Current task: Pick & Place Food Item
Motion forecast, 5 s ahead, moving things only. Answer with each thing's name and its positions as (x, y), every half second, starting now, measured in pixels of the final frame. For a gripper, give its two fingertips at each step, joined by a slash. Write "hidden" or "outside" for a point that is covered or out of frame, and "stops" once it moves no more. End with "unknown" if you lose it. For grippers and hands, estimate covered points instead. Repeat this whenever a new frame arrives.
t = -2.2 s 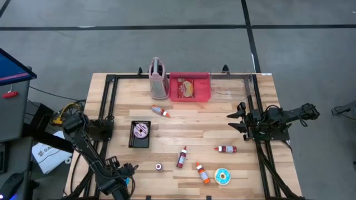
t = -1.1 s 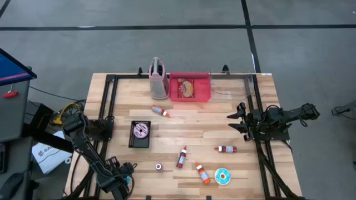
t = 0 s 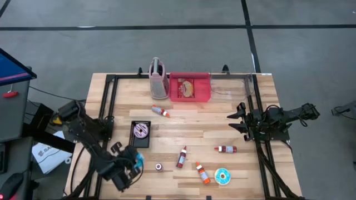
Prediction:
blue frosted donut: (137, 161) (143, 139) (141, 132) (141, 133) (140, 135) (140, 137) (140, 139) (140, 140) (140, 139) (141, 138) (141, 136)
robot's left gripper: (134, 155)/(136, 158) (139, 133)/(141, 135) (133, 127)/(135, 128) (134, 128)/(136, 129) (135, 133)/(138, 134) (135, 134)/(137, 136) (135, 136)/(137, 138) (133, 136)/(136, 139) (132, 135)/(138, 140) (135, 135)/(138, 137) (137, 132)/(139, 134)

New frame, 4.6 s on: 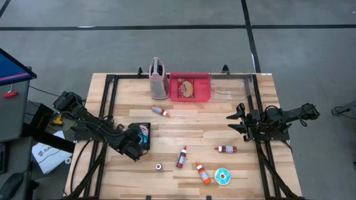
robot's left gripper: (136, 134)/(138, 136) (137, 131)/(139, 133) (133, 128)/(140, 132) (138, 131)/(144, 137) (164, 141)/(166, 150) (171, 133)/(172, 142) (166, 132)/(168, 140) (162, 133)/(164, 141) stops
robot's right gripper: (228, 125)/(226, 118) (228, 125)/(226, 118) (228, 125)/(226, 118) (228, 125)/(226, 118) (228, 125)/(227, 118) (230, 134)/(226, 128) (234, 156)/(229, 149) (218, 166)/(216, 159) (225, 177)/(223, 170) (225, 175)/(223, 165) (222, 176)/(222, 166)

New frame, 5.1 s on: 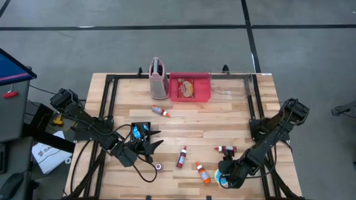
light blue frosted donut: (222, 176) (221, 176) (219, 175) (214, 170) (206, 157) (198, 144) (191, 140) (184, 136) (181, 135) stops
robot's left gripper: (161, 131)/(163, 140) (161, 131)/(163, 140) (161, 131)/(163, 140) (160, 129)/(163, 138) (165, 135)/(168, 145) (174, 136)/(175, 151) (176, 131)/(178, 147) (177, 129)/(179, 142) (178, 129)/(179, 142) (178, 131)/(179, 141) (178, 132)/(179, 138)
robot's right gripper: (222, 177)/(221, 167) (220, 175)/(220, 165) (219, 172)/(219, 167) (214, 171)/(214, 166) (205, 152)/(205, 148) (194, 141)/(194, 138) (188, 135)/(188, 132) (184, 134)/(184, 130) (181, 132)/(181, 129) stops

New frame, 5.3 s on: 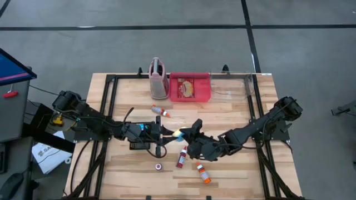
light blue frosted donut: (179, 134) (179, 137) (180, 134) (178, 128) (160, 122) (141, 139) (138, 140) (139, 140) (141, 142) stops
robot's left gripper: (178, 135)/(179, 138) (178, 137)/(178, 138) (178, 133)/(178, 135) (177, 128)/(178, 129) (158, 122)/(158, 123) (139, 138)/(138, 139) (135, 140)/(135, 141) (137, 139)/(137, 140) (138, 138)/(138, 142) (140, 133)/(139, 140) (140, 143)/(138, 150)
robot's right gripper: (180, 133)/(180, 129) (179, 137)/(179, 129) (181, 137)/(181, 129) (186, 144)/(186, 137) (195, 149)/(197, 140) (197, 151)/(200, 143) (197, 152)/(200, 143) (197, 152)/(200, 143) (197, 152)/(200, 143) (197, 152)/(200, 143) (199, 151)/(202, 142)

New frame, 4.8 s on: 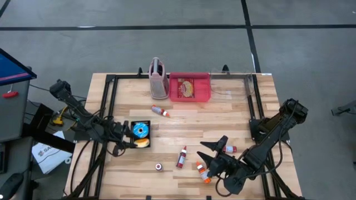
dark red bottle with white cap: (159, 167) (159, 167) (159, 167) (159, 167) (159, 167) (160, 166) (163, 162) (171, 153) (175, 148) (177, 147) (179, 145)
robot's left gripper: (140, 138)/(138, 145) (144, 152)/(140, 162) (156, 162)/(153, 173) (159, 162)/(156, 173) (160, 160)/(157, 171) (162, 162)/(160, 172) (165, 159)/(165, 164) (172, 152)/(171, 158) (178, 141)/(178, 146) (179, 144)/(179, 149) (181, 143)/(181, 148)
robot's right gripper: (198, 152)/(201, 143) (200, 151)/(203, 142) (200, 152)/(203, 143) (201, 152)/(204, 144) (201, 152)/(204, 144) (201, 152)/(204, 144) (200, 157)/(202, 148) (192, 154)/(193, 144) (185, 153)/(185, 142) (181, 149)/(181, 138) (179, 148)/(179, 137)

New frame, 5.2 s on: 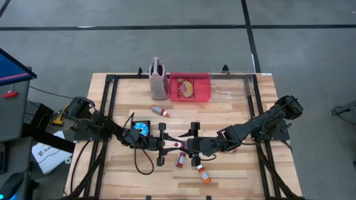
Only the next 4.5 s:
dark red bottle with white cap: (180, 144) (180, 144) (180, 144) (185, 131) (196, 107) hidden hidden (237, 85) (238, 86) hidden
robot's left gripper: (181, 143)/(181, 148) (181, 142)/(181, 148) (181, 141)/(181, 149) (173, 141)/(173, 152) (157, 134)/(157, 145) stops
robot's right gripper: (179, 148)/(179, 137) (179, 148)/(179, 141) (179, 148)/(179, 141) (182, 140)/(183, 133) (200, 97)/(203, 92) (223, 76)/(228, 73) (236, 81)/(241, 78) (235, 81)/(240, 78) (232, 83)/(238, 80) (222, 92)/(227, 88)

